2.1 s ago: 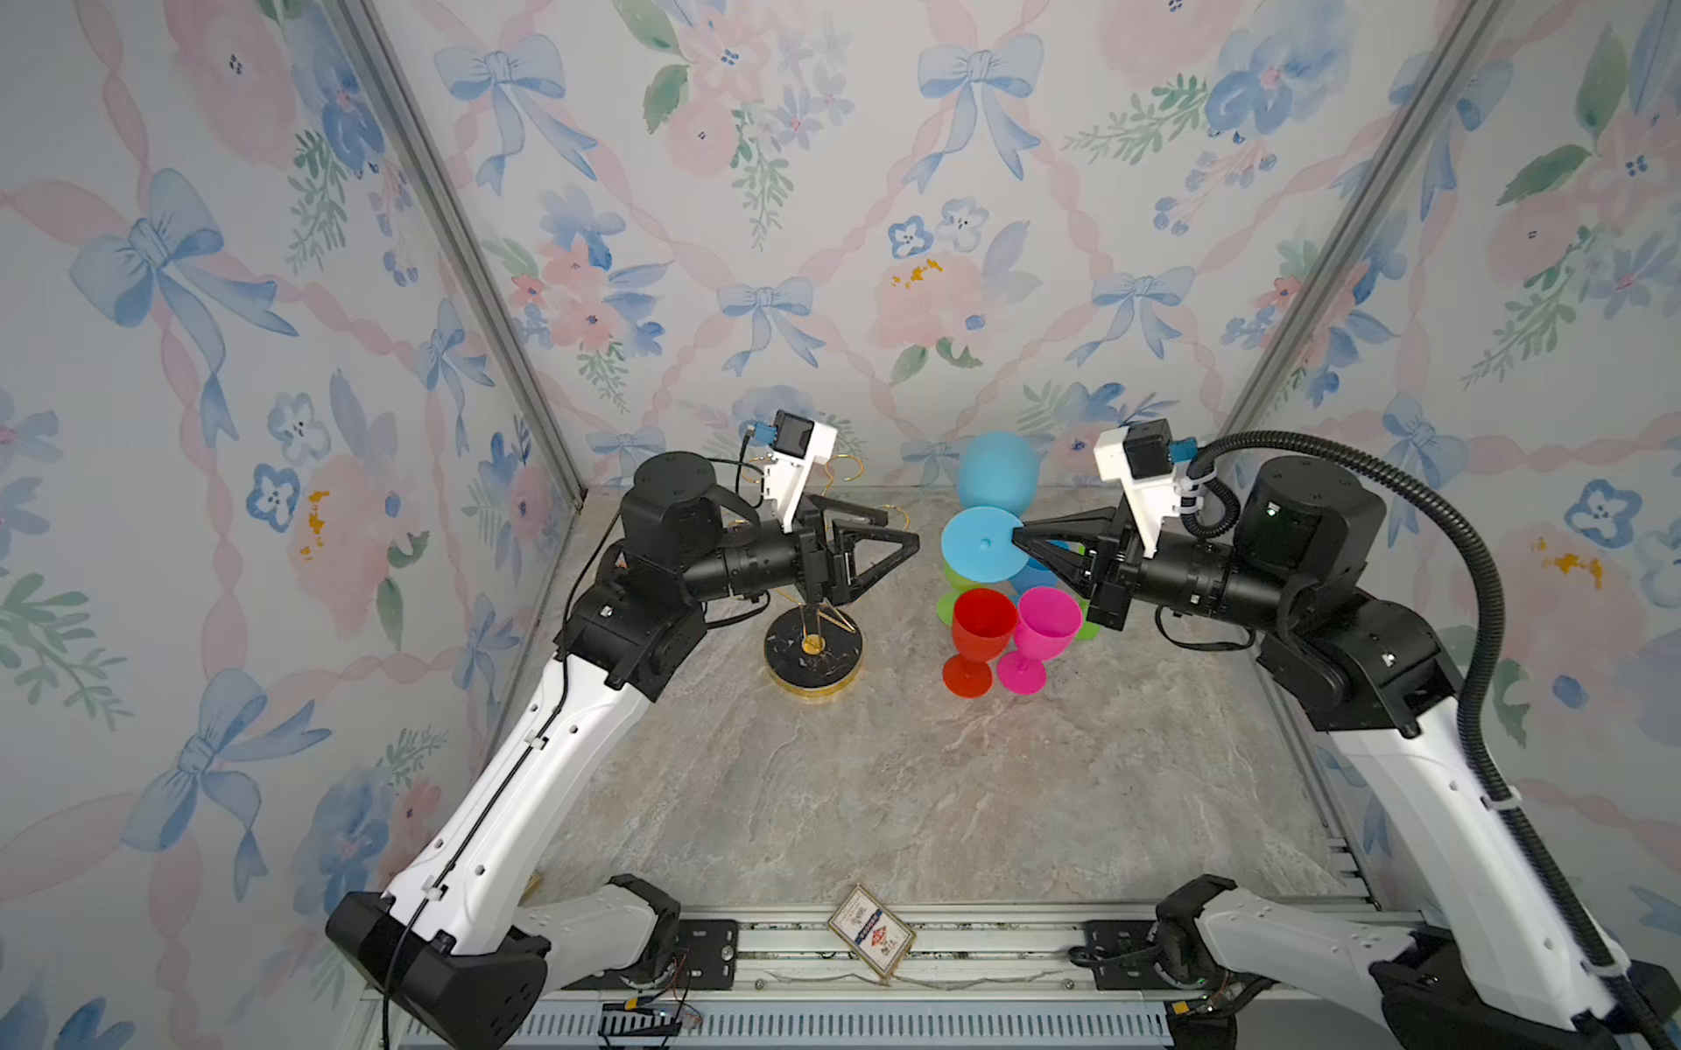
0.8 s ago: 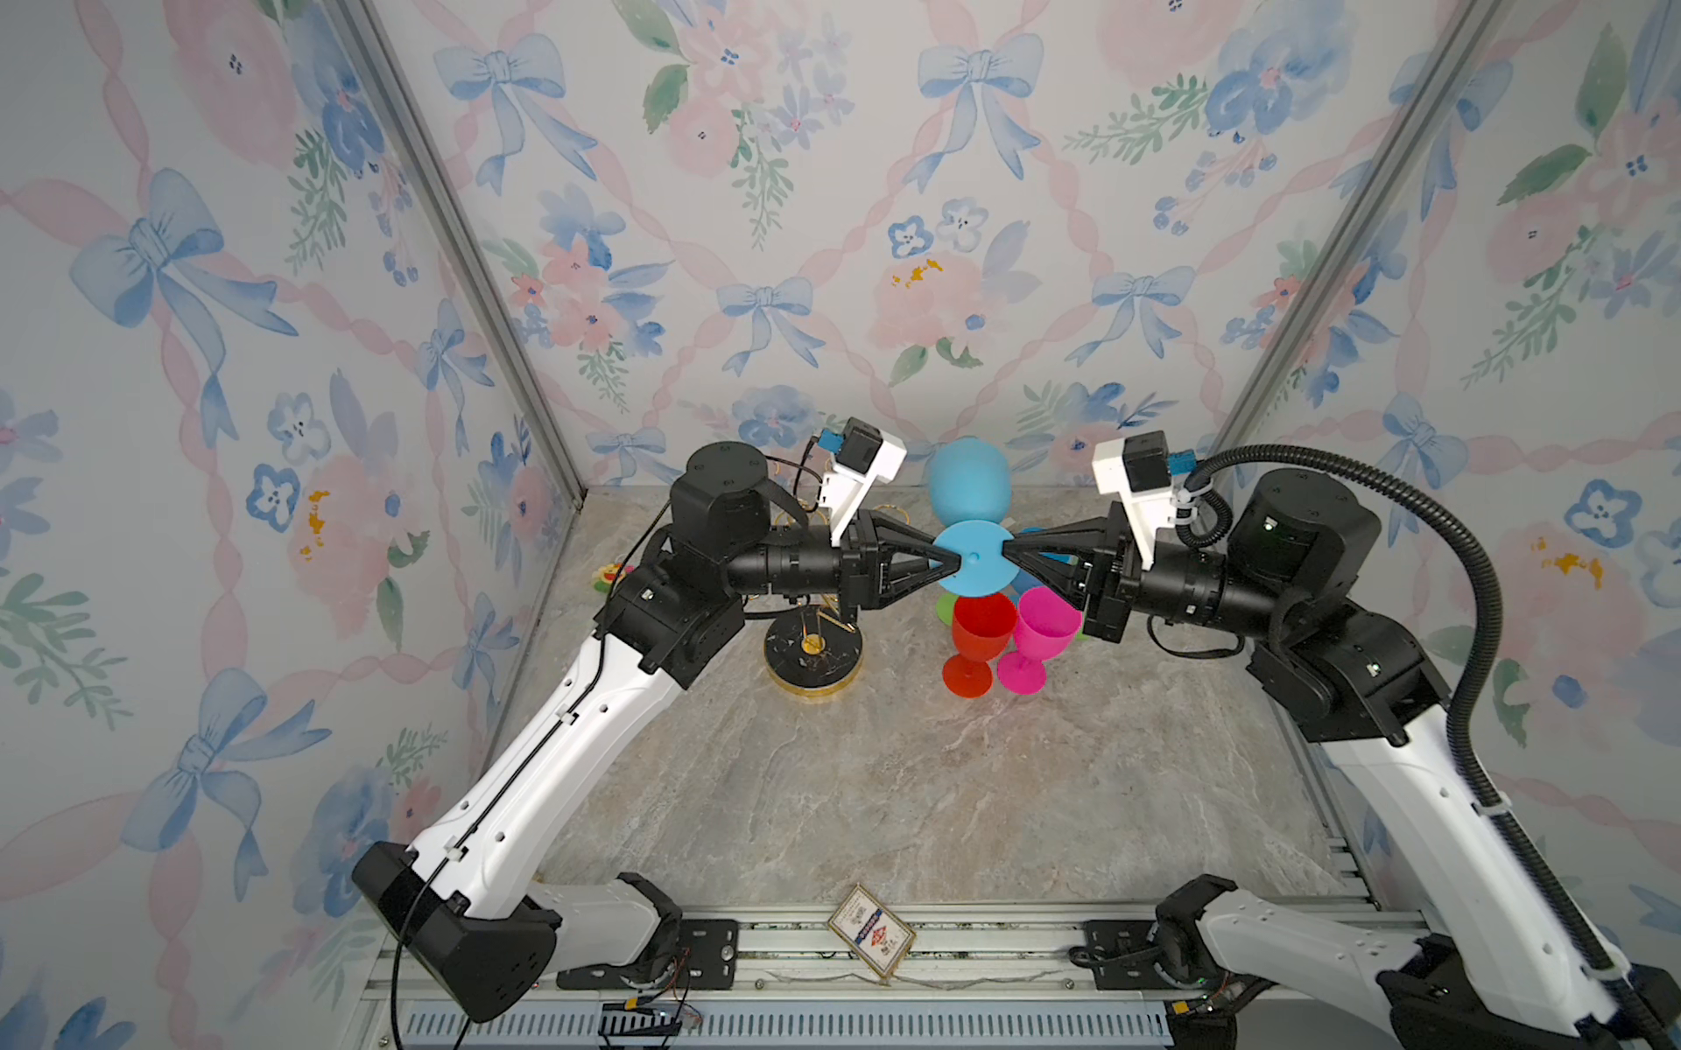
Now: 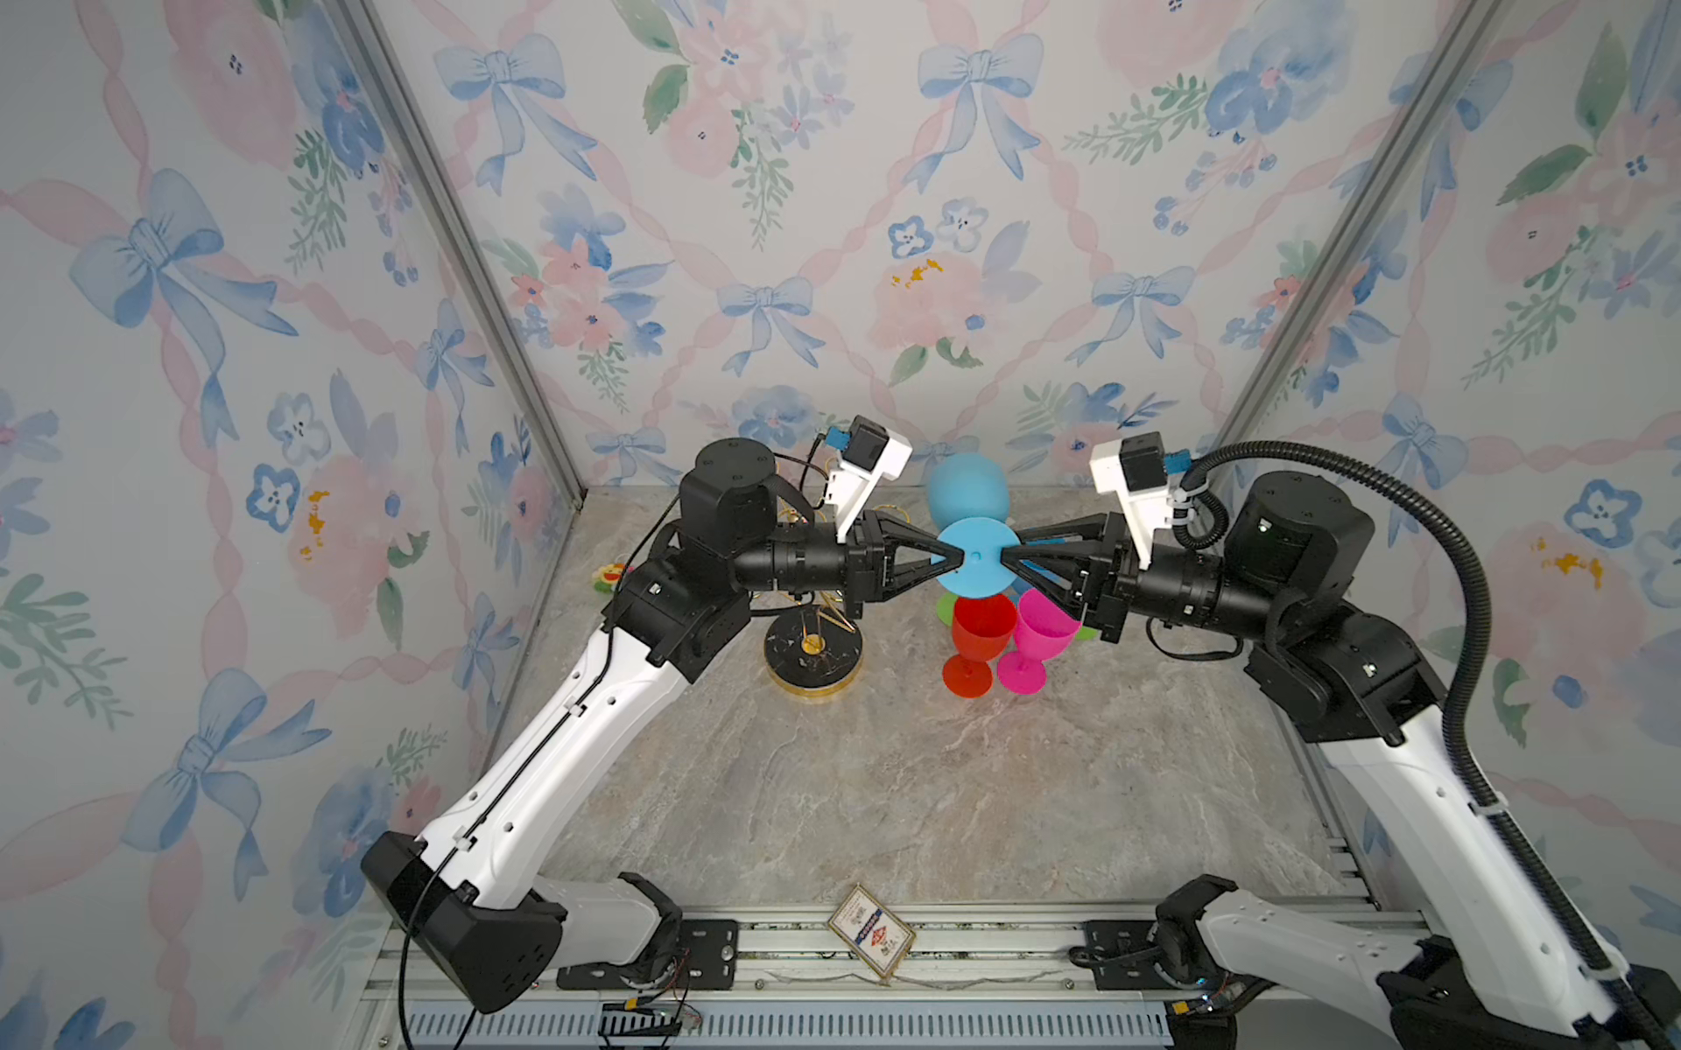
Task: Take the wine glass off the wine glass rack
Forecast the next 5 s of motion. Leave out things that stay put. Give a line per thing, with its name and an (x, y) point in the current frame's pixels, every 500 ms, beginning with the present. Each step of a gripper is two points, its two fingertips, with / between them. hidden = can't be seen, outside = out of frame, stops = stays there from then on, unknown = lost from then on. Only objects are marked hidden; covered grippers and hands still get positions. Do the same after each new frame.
light blue wine glass: (972, 520) (953, 501) (991, 525) (998, 569) (996, 616) (986, 651) (989, 659) (995, 663) (997, 662) (996, 658) (1010, 663)
robot's left gripper: (958, 554)/(959, 556) (945, 543)/(947, 546) (977, 597)/(979, 602) (996, 663)/(997, 668) (981, 702)/(981, 706) (949, 726)/(948, 729) (944, 726)/(943, 728) (945, 726)/(944, 727) (943, 724)/(941, 726) (943, 720)/(933, 730) (937, 709)/(924, 746)
robot's right gripper: (1002, 555)/(1008, 541) (1019, 562)/(1038, 529) (1092, 507)/(1120, 511) (1092, 540)/(1118, 569) (1085, 574)/(1109, 610) (1068, 587)/(1091, 617) (1047, 610)/(1070, 629) (1044, 627)/(1057, 636) (1043, 643)/(1048, 646) (1050, 643)/(1051, 644) (1064, 641)/(1065, 641)

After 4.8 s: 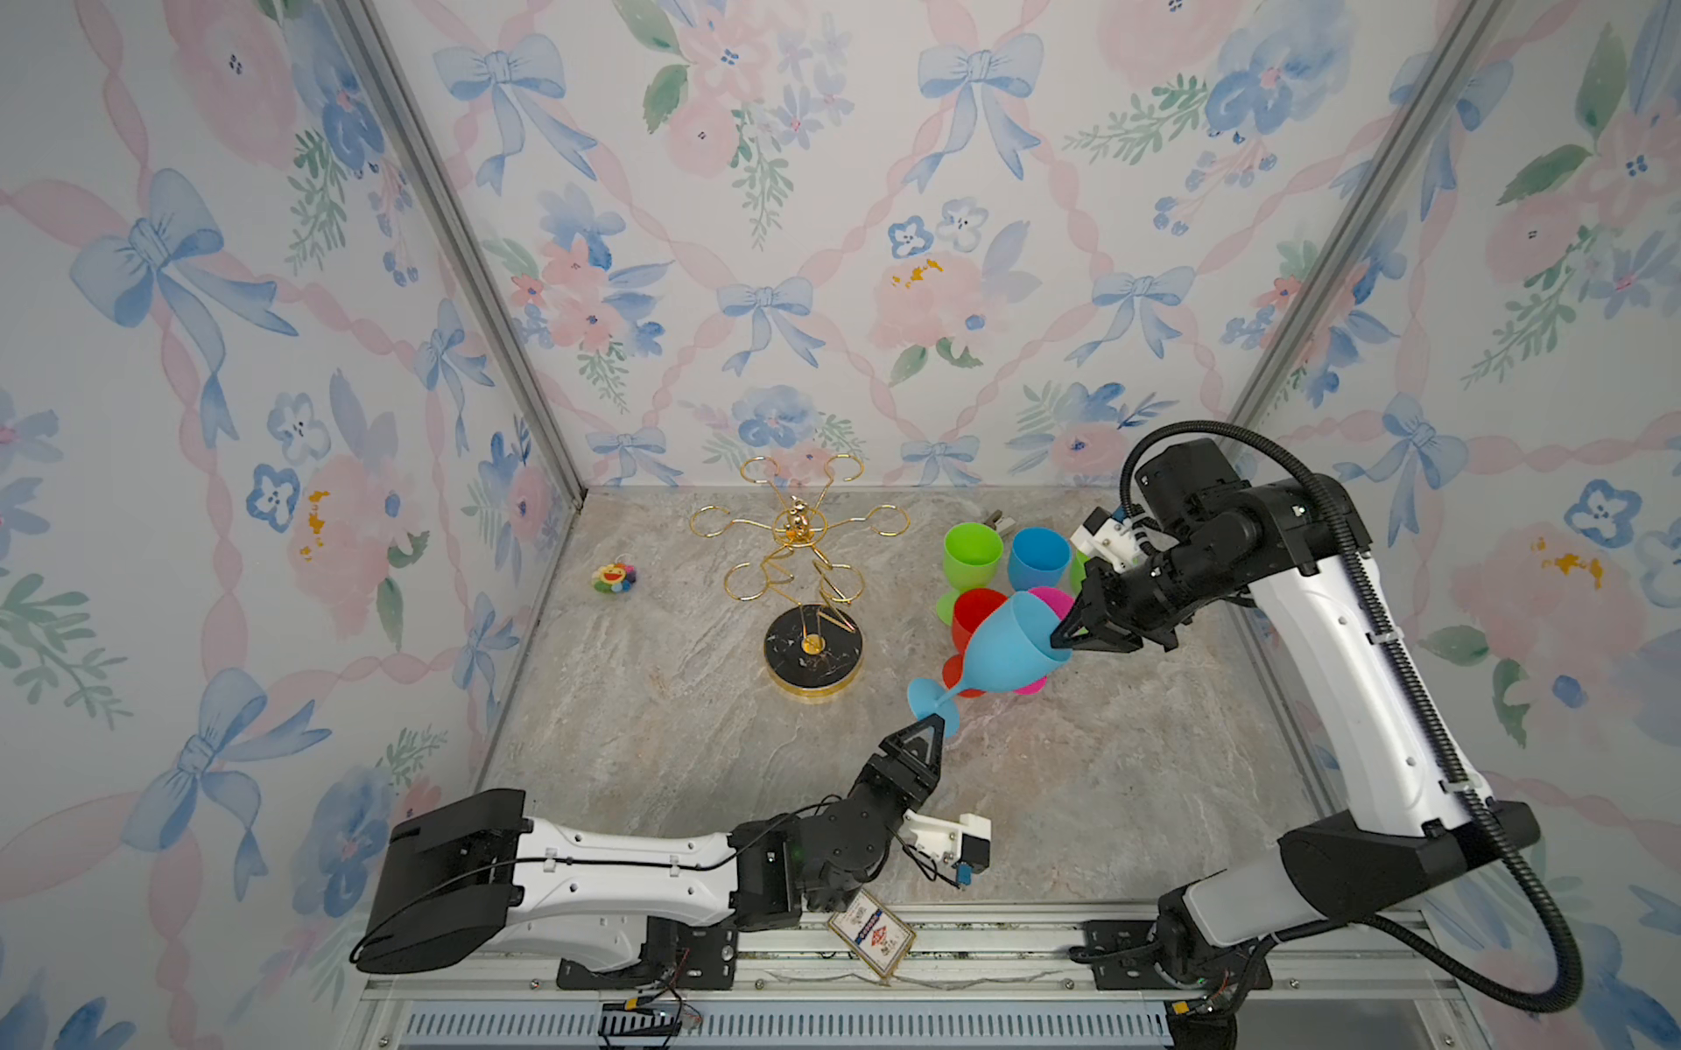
light blue wine glass: (998, 656) (1027, 672) (1090, 703) (1119, 661) (1127, 654) (1120, 637) stops
robot's left gripper: (940, 718)/(924, 739) (908, 680)/(932, 737) (842, 563)/(924, 624) (820, 545)/(905, 601) (825, 551)/(907, 610) (817, 546)/(901, 603) (807, 546)/(891, 600) (804, 545)/(888, 599) (767, 539)/(853, 580) (728, 530)/(814, 558) (662, 517)/(750, 526)
robot's right gripper: (1054, 643)/(1055, 643) (1079, 655)/(1080, 656) (1141, 689)/(1142, 690) (1169, 655)/(1171, 655) (1175, 646)/(1176, 647) (1165, 625)/(1166, 626) (1162, 624)/(1164, 624) (1155, 622)/(1156, 623) (1147, 622)/(1157, 625) (1135, 595)/(1188, 611) (1157, 570)/(1233, 590)

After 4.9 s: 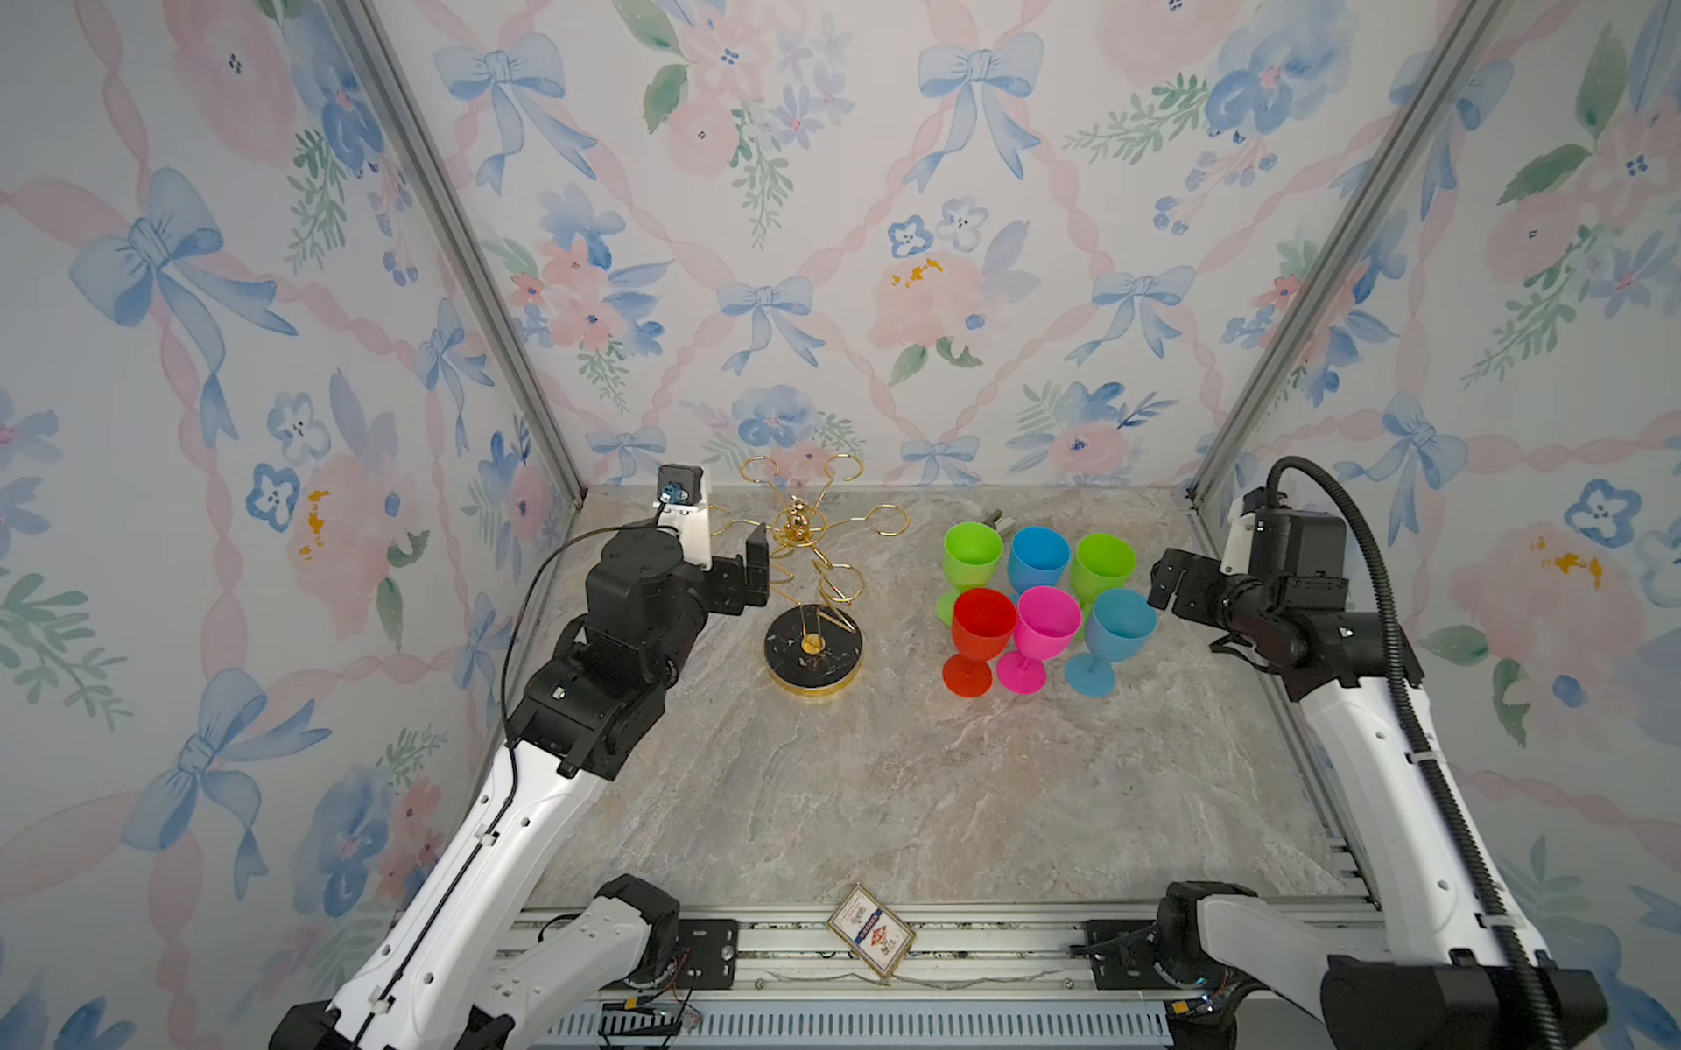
robot's left gripper: (674, 518)/(762, 530) (597, 548)/(685, 543) (569, 592)/(651, 577) (572, 620)/(648, 602) (576, 619)/(651, 600) (590, 640)/(659, 619) (609, 625)/(677, 611) (612, 616)/(682, 605) (649, 634)/(716, 629) stops
robot's right gripper: (1155, 570)/(1230, 590) (1135, 596)/(1208, 609) (1125, 619)/(1201, 626) (1109, 638)/(1185, 643) (1107, 656)/(1181, 662) (1095, 661)/(1167, 664) (1094, 653)/(1163, 658) (1089, 647)/(1157, 650) (1092, 639)/(1158, 644) (1086, 635)/(1151, 638) (1079, 636)/(1143, 638)

